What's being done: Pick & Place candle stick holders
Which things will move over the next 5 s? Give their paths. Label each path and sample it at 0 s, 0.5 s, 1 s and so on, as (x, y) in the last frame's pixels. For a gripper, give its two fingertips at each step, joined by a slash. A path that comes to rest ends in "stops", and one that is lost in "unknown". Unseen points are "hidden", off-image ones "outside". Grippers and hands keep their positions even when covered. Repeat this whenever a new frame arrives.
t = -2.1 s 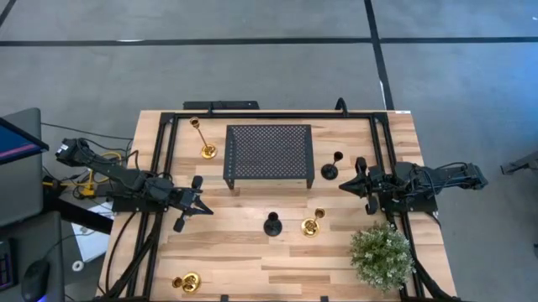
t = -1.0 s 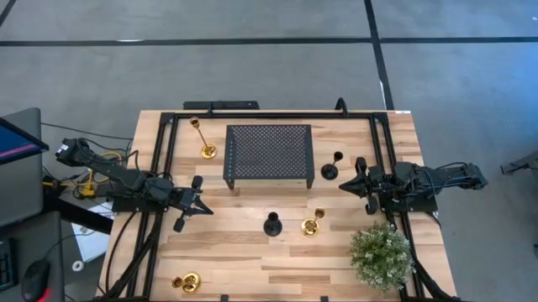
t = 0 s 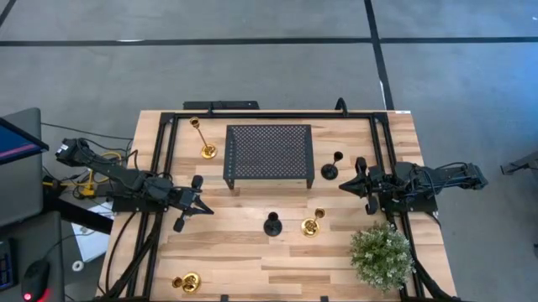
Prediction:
robot's left gripper: (214, 214)/(214, 215) (217, 178)/(217, 179) (217, 176)/(217, 176) (217, 176)/(217, 176) (217, 176)/(217, 176) (215, 171)/(216, 171) (213, 183)/(213, 184) (196, 186)/(196, 186) (221, 198)/(221, 198) (223, 165)/(223, 166) (198, 159)/(198, 159)

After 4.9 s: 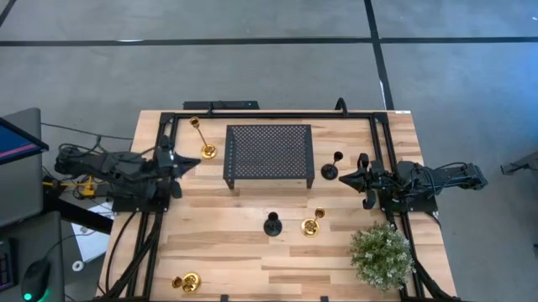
robot's left gripper: (200, 158)/(200, 158) (196, 148)/(196, 149) (206, 152)/(206, 153) (199, 150)/(199, 150) (189, 138)/(195, 141) (189, 141)/(201, 146) (193, 141)/(205, 145) (195, 136)/(208, 139) (196, 125)/(208, 127) (201, 122)/(210, 125) (205, 124)/(207, 124)

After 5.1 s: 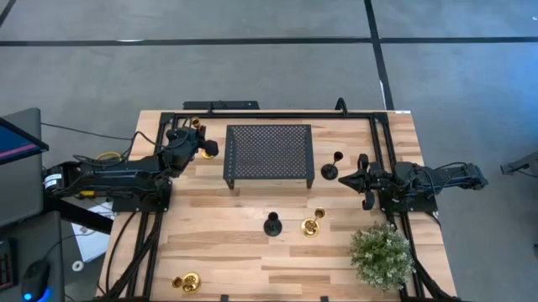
tall gold candlestick holder: (203, 140) (205, 141) (207, 143) (217, 137) (227, 132) (236, 127) (245, 124) (253, 122) stops
robot's left gripper: (205, 124)/(207, 124) (212, 127)/(213, 127) (211, 129)/(212, 130) (204, 120)/(205, 120) (201, 110)/(202, 111) (235, 106)/(236, 106) (250, 100)/(251, 100) (254, 102)/(254, 102) (257, 101)/(258, 102) (257, 101)/(258, 103) (254, 99)/(261, 105)

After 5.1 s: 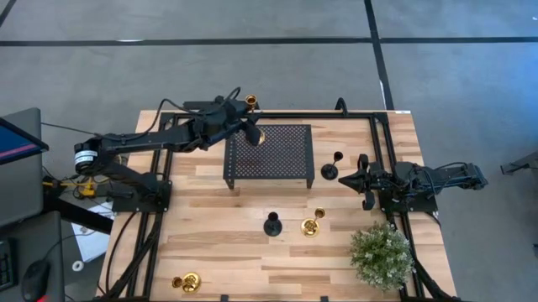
robot's left gripper: (253, 99)/(260, 106) (240, 112)/(246, 121) (233, 139)/(234, 142) (229, 175)/(229, 176) (211, 198)/(211, 198) stops
robot's right gripper: (338, 180)/(338, 180) (338, 180)/(338, 180) (338, 180)/(338, 180) (338, 180)/(338, 180) (339, 190)/(339, 190) (336, 195)/(334, 190) (332, 212)/(328, 202) (325, 213)/(321, 203) (317, 223)/(312, 211) (312, 224)/(310, 218) (312, 216)/(312, 216)

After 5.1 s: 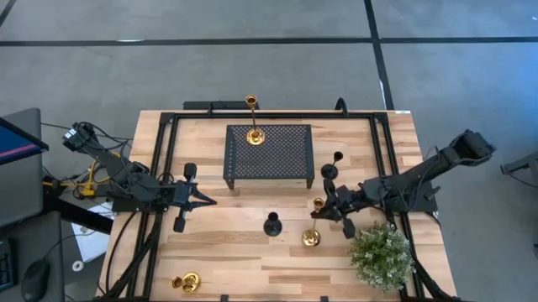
tall gold candlestick holder: (314, 224) (308, 206) (296, 170) (288, 139) (284, 122) stops
robot's right gripper: (311, 216)/(311, 215) (306, 204)/(306, 204) (289, 161)/(289, 161) (283, 124)/(283, 124) (280, 110)/(280, 110) (283, 104)/(283, 104) (279, 106)/(279, 106) (279, 114)/(281, 108) (297, 111)/(301, 101) (330, 147)/(330, 138) (335, 191)/(334, 187)

